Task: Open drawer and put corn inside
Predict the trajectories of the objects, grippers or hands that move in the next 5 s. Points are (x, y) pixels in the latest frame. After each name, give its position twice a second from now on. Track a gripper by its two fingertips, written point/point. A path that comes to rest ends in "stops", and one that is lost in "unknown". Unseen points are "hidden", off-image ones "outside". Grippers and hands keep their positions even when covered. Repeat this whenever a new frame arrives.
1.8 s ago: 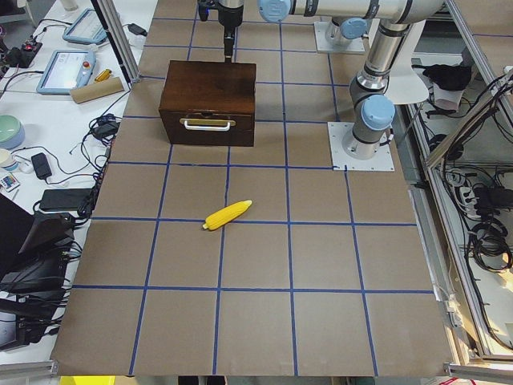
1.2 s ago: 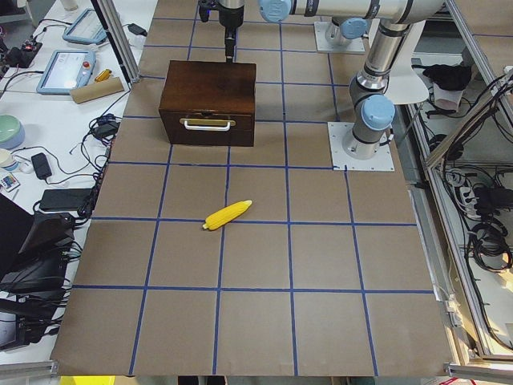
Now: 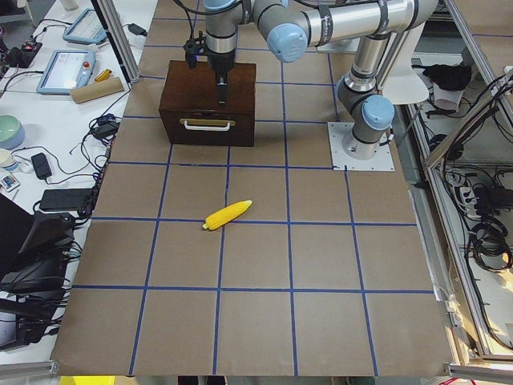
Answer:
robot's left gripper: (222, 107)/(221, 87) (214, 137)/(217, 116) (207, 160)/(211, 139) (204, 164)/(207, 142) (203, 150)/(205, 127) (203, 146)/(205, 123) (203, 147)/(205, 125) (203, 147)/(205, 125) (202, 149)/(204, 127) (203, 151)/(205, 129) (203, 156)/(205, 133)

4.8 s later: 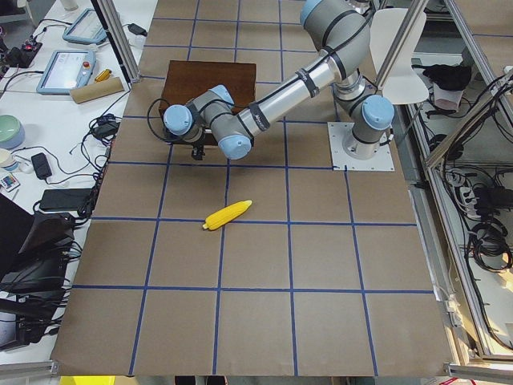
wooden drawer with white handle: (208, 128) (207, 130) (207, 132) (207, 134) (206, 136) stops
robot's left gripper: (203, 153)/(205, 131) (204, 160)/(205, 138) (205, 167)/(205, 144) (205, 172)/(206, 149) (206, 177)/(206, 154) (207, 181)/(207, 157) (208, 185)/(207, 161) (207, 185)/(207, 161) (207, 192)/(208, 168) (213, 215)/(213, 192) (217, 223)/(217, 200)

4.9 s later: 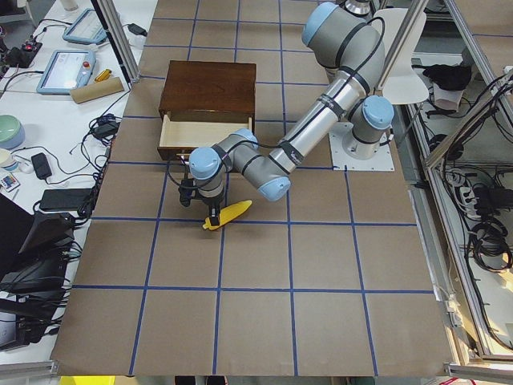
yellow corn cob: (228, 215) (228, 215) (228, 215) (229, 216) (228, 214) (226, 208) (224, 203) (218, 163) (215, 136) (213, 118) (206, 136)
robot's left gripper: (217, 222)/(217, 200) (219, 228)/(219, 206) (220, 230)/(220, 208) (219, 229)/(219, 209) (220, 224)/(220, 214) (219, 224)/(219, 214) (214, 210)/(214, 208) (209, 173)/(209, 172) (204, 136)/(205, 135) (205, 127)/(205, 125) (203, 131)/(205, 113)

